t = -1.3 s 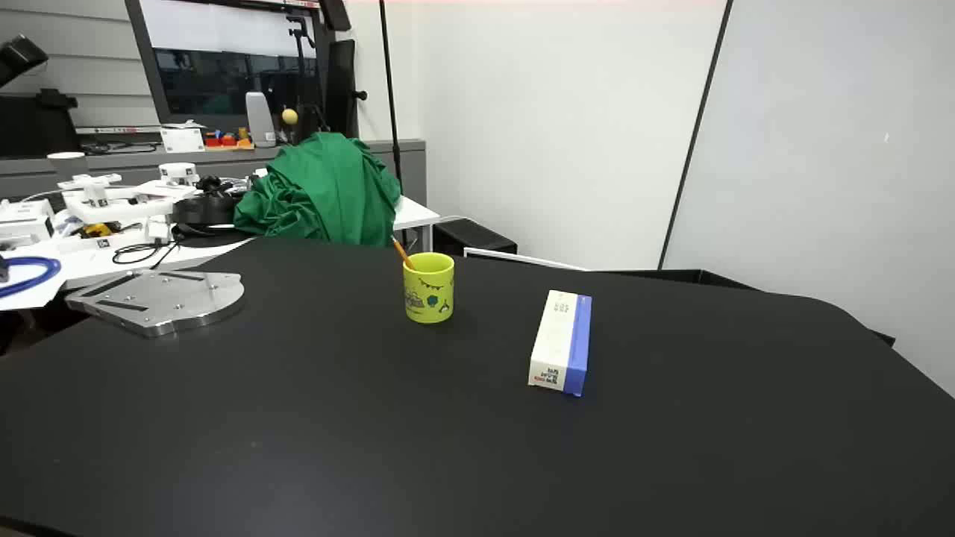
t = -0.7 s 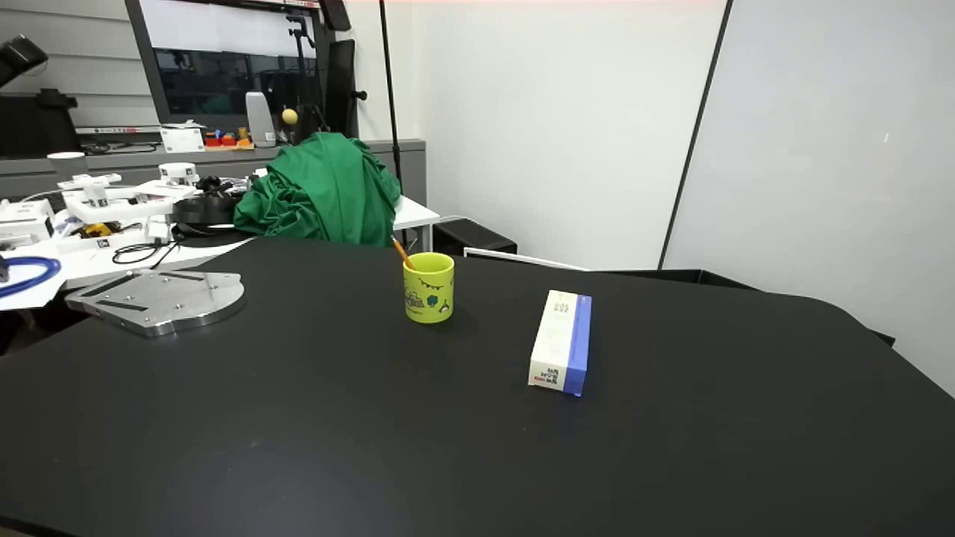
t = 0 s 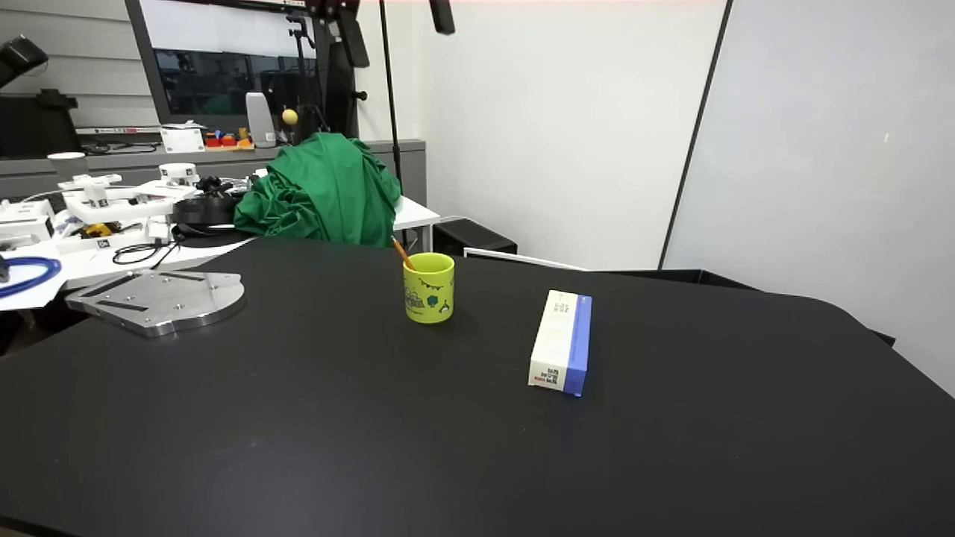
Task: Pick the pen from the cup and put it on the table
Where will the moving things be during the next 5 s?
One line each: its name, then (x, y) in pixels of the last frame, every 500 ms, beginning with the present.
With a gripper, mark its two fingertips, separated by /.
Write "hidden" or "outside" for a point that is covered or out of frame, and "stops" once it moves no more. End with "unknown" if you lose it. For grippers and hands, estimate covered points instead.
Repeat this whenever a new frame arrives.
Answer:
gripper: (445, 33)/(366, 64) (487, 141)/(425, 154) (456, 205)/(413, 212) (375, 209)/(354, 210) (381, 222)/(377, 218) (392, 250)/(394, 247) (377, 245)/(382, 245) (384, 248)/(388, 249) (385, 268)/(389, 268) (386, 263)/(386, 263) (383, 247)/(383, 247)

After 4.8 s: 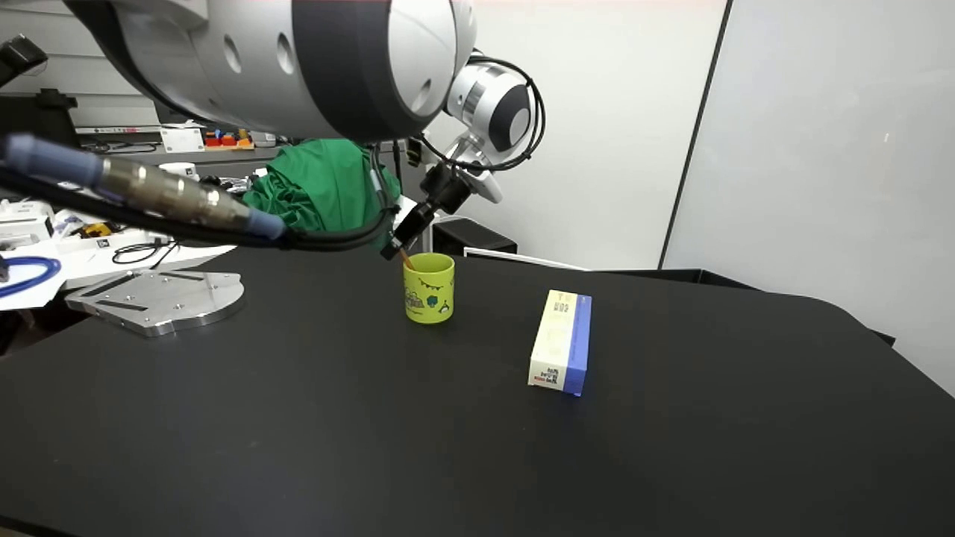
orange pen-like hex key: (418, 276) (423, 239) (456, 202) (550, 209) (666, 207) (776, 239) (800, 293) (749, 333) (711, 342) (688, 346) (675, 351)
gripper: (384, 259)/(385, 259) (385, 210)/(385, 210) (411, 180)/(410, 181) (512, 201)/(510, 202) (625, 208)/(622, 209) (732, 231)/(728, 231) (762, 308)/(759, 307) (691, 341)/(690, 339) (665, 348)/(665, 346) (643, 348)/(642, 347) (637, 341)/(633, 335)

